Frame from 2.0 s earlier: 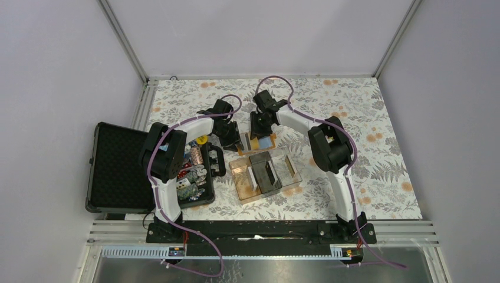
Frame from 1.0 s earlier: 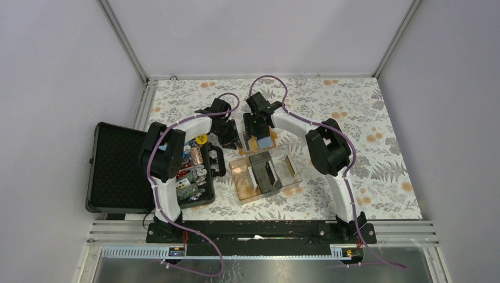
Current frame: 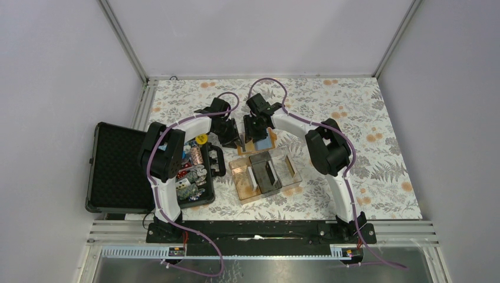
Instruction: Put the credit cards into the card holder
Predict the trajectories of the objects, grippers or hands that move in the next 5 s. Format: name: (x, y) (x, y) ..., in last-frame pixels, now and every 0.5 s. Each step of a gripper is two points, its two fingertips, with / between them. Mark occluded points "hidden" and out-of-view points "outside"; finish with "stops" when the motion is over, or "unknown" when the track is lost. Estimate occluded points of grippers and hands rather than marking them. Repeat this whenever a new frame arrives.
robot's left gripper: (237, 147)/(242, 145) (227, 130)/(242, 125) (204, 120)/(222, 113) (193, 123)/(214, 118) (194, 125)/(215, 119) (194, 125)/(215, 119) (196, 126)/(217, 120) (198, 127)/(218, 121) stops
robot's right gripper: (246, 142)/(253, 142) (248, 126)/(264, 124) (270, 153)/(285, 149) (267, 171)/(282, 166) (270, 175)/(284, 169) (271, 171)/(284, 166) (272, 169)/(283, 165) (270, 169)/(282, 164) (271, 172)/(283, 166) (271, 170)/(283, 164) (273, 167)/(278, 164)

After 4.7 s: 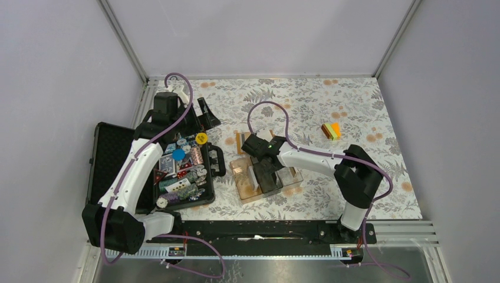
black credit card: (271, 174) (272, 173) (270, 169) (264, 158) (257, 148) (251, 138) (249, 129) (248, 123) (249, 131) (250, 138) (251, 139)
robot's left gripper: (200, 128)/(219, 122) (201, 128)/(219, 122) (200, 129)/(219, 122) (212, 128)/(228, 124) (245, 134)/(248, 138) (249, 138)/(249, 138) (243, 126)/(244, 126) (246, 124)/(247, 123) (250, 134)/(251, 134) stops
robot's right gripper: (272, 168)/(282, 164) (274, 166)/(276, 165) (272, 165)/(272, 165) (270, 152)/(270, 152) (258, 135)/(258, 135) (255, 134)/(255, 134) (264, 122)/(276, 123) (275, 131)/(288, 131) (271, 134)/(283, 133) (268, 136)/(279, 135) (270, 136)/(277, 136)

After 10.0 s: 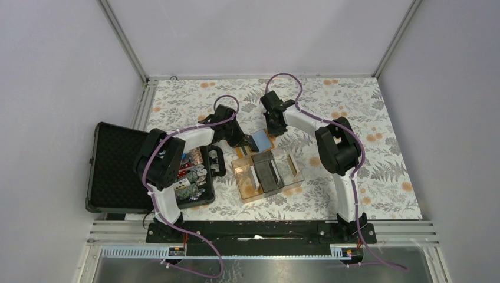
orange card holder with blue sleeves: (254, 144) (255, 143) (256, 143) (258, 142) (262, 143) (274, 140) (287, 138) (295, 138) (299, 138) stops
gold card with dark stripe: (245, 148) (247, 146) (249, 145) (249, 144) (253, 144) (265, 142) (277, 139) (286, 138) (290, 138) stops
black credit card: (252, 143) (252, 142) (253, 141) (254, 140) (259, 138) (268, 135) (277, 133) (297, 135) stops
robot's left gripper: (249, 143)/(250, 142) (251, 143)/(251, 143) (254, 141)/(255, 140) (253, 139)/(253, 139) (257, 138)/(257, 137) (258, 129)/(258, 129) (269, 127)/(269, 127) (301, 132)/(301, 132) (295, 134)/(295, 134) stops
robot's right gripper: (273, 136)/(275, 136) (273, 137)/(275, 136) (273, 137)/(275, 136) (274, 139)/(276, 139) (284, 139)/(286, 139) (298, 135)/(300, 135) (306, 132)/(309, 132) (319, 140)/(321, 140) (324, 140)/(326, 141) stops

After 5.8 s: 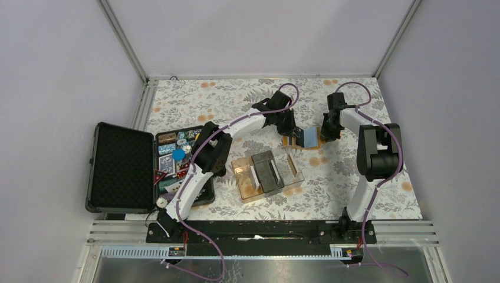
robot's right gripper: (323, 140)/(325, 141) (323, 140)/(325, 141) (323, 140)/(325, 141) (323, 140)/(325, 141) (322, 140)/(324, 141) (323, 140)/(325, 141) (322, 130)/(332, 133) (316, 135)/(324, 138) (317, 142)/(319, 143) stops

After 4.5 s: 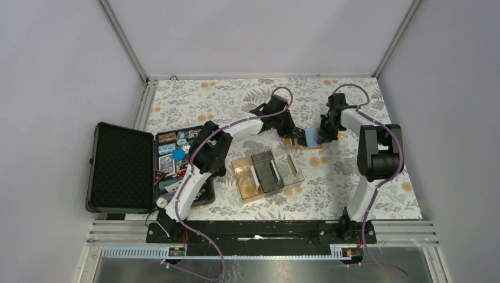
robot's left gripper: (300, 136)/(300, 136) (299, 137)/(300, 137) (297, 137)/(298, 137) (300, 137)/(301, 136) (300, 137)/(301, 136) (293, 138)/(302, 135) (294, 138)/(303, 135) (300, 139)/(309, 136) (303, 137)/(312, 135) (295, 136)/(307, 134) (301, 137)/(313, 134)

